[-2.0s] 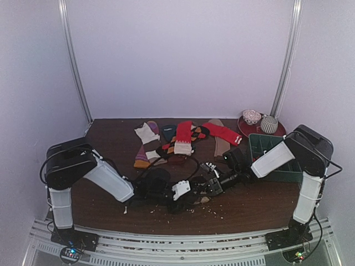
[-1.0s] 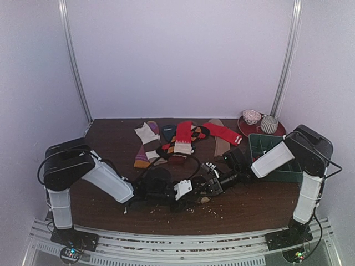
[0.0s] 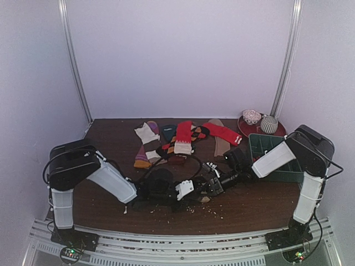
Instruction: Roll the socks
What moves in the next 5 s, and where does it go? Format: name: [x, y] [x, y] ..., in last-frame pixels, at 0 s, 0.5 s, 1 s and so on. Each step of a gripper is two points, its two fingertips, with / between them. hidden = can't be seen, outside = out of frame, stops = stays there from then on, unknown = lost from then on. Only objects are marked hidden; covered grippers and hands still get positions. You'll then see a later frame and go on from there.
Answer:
left gripper: [197, 203]/[200, 196] [201, 199]/[202, 194] [202, 197]/[203, 193] [199, 197]/[200, 194] [189, 200]/[191, 196] [186, 197]/[189, 193] [194, 203]/[197, 198] [198, 204]/[200, 199] [200, 202]/[201, 199] [201, 201]/[202, 198] [201, 200]/[202, 197]
right gripper: [199, 194]/[197, 190] [206, 197]/[206, 189] [210, 197]/[210, 190] [208, 197]/[209, 192] [207, 196]/[208, 193] [206, 197]/[206, 193] [206, 197]/[207, 193] [206, 197]/[207, 193] [207, 197]/[207, 194] [208, 197]/[208, 193] [211, 197]/[209, 191]

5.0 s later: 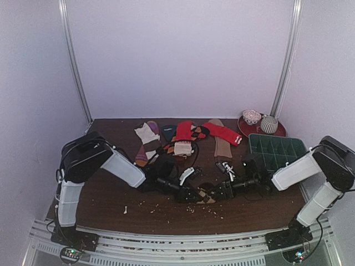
left gripper: [201, 199]/[202, 197] [202, 199]/[202, 197] [201, 199]/[201, 197] [196, 199]/[197, 197] [188, 201]/[190, 197] [197, 201]/[198, 196] [195, 201]/[196, 195] [191, 200]/[194, 196] [194, 200]/[196, 196] [196, 197]/[197, 194] [197, 194]/[197, 191]
right gripper: [211, 197]/[209, 191] [207, 198]/[205, 193] [206, 196]/[204, 191] [203, 194]/[202, 190] [202, 193]/[202, 190] [202, 193]/[202, 190] [202, 193]/[202, 190] [202, 193]/[202, 190] [202, 193]/[202, 190] [203, 193]/[202, 189] [208, 192]/[204, 186]

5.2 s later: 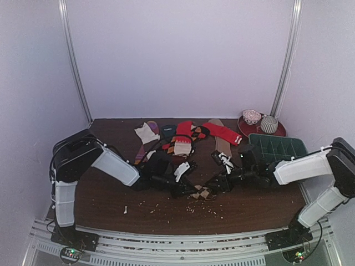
brown argyle sock roll: [204, 193] [203, 192] [203, 191] [202, 188] stops
left gripper: [197, 192]/[197, 190] [196, 192]/[197, 190] [196, 191]/[197, 189] [195, 189]/[196, 186] [194, 186]/[195, 184] [194, 186]/[195, 183] [195, 186]/[195, 183] [195, 185]/[196, 183] stops
right gripper: [211, 192]/[205, 185] [212, 194]/[208, 189] [217, 193]/[213, 187] [215, 192]/[211, 186] [213, 191]/[209, 186] [214, 180]/[208, 176] [205, 187]/[199, 180] [205, 191]/[200, 183] [207, 193]/[203, 185] [209, 196]/[206, 187] [206, 193]/[202, 186]

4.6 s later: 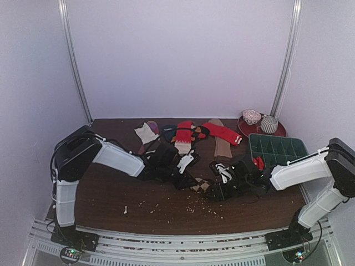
left gripper: [197, 185]/[197, 182] [197, 185]/[198, 182] [197, 185]/[198, 182] [197, 185]/[197, 182] [192, 189]/[194, 185] [187, 194]/[189, 189] [192, 193]/[192, 185] [192, 193]/[192, 186] [195, 191]/[195, 186] stops
right gripper: [209, 197]/[206, 188] [205, 192]/[201, 185] [204, 191]/[200, 185] [206, 191]/[202, 185] [206, 190]/[205, 185] [205, 190]/[204, 186] [202, 190]/[201, 186] [202, 190]/[201, 186] [203, 190]/[202, 186] [205, 188]/[202, 185] [206, 189]/[202, 186]

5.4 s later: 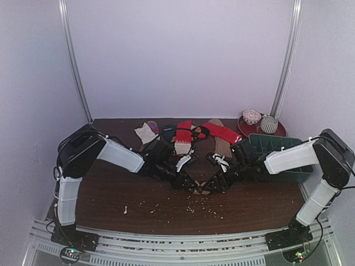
brown argyle sock roll: [201, 188] [201, 188] [201, 188] [201, 188] [210, 173] [234, 156] [263, 146] [261, 139] [259, 142] [257, 145] [257, 146]
left gripper: [196, 188]/[197, 186] [196, 188]/[197, 186] [196, 188]/[197, 186] [196, 188]/[197, 186] [186, 175]/[191, 170] [174, 163]/[182, 154] [167, 158]/[175, 148] [170, 155]/[178, 144] [170, 156]/[179, 146] stops
right gripper: [206, 191]/[202, 188] [203, 190]/[200, 187] [203, 190]/[201, 187] [203, 190]/[201, 187] [212, 176]/[211, 173] [236, 160]/[234, 156] [264, 150]/[262, 146] [261, 142]/[260, 138] [259, 145]/[258, 141] [257, 148]/[256, 144] [257, 148]/[256, 144]

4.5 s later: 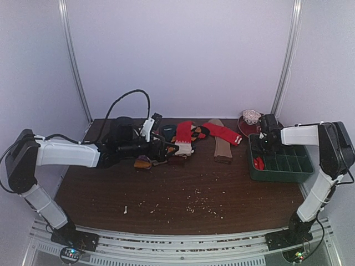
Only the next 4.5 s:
left gripper: [170, 157]/[179, 147] [169, 157]/[179, 148] [169, 157]/[178, 149] [169, 157]/[178, 149] [169, 157]/[178, 149] [169, 159]/[178, 152] [169, 160]/[179, 152] [167, 161]/[177, 154] [166, 160]/[173, 154] [164, 158]/[171, 154]
right gripper: [257, 149]/[256, 145] [257, 148]/[256, 144] [257, 147]/[255, 143] [260, 140]/[257, 137] [259, 145]/[256, 142] [257, 143]/[254, 140] [256, 146]/[254, 143] [256, 149]/[254, 146] [258, 139]/[255, 136] [260, 131]/[257, 127]

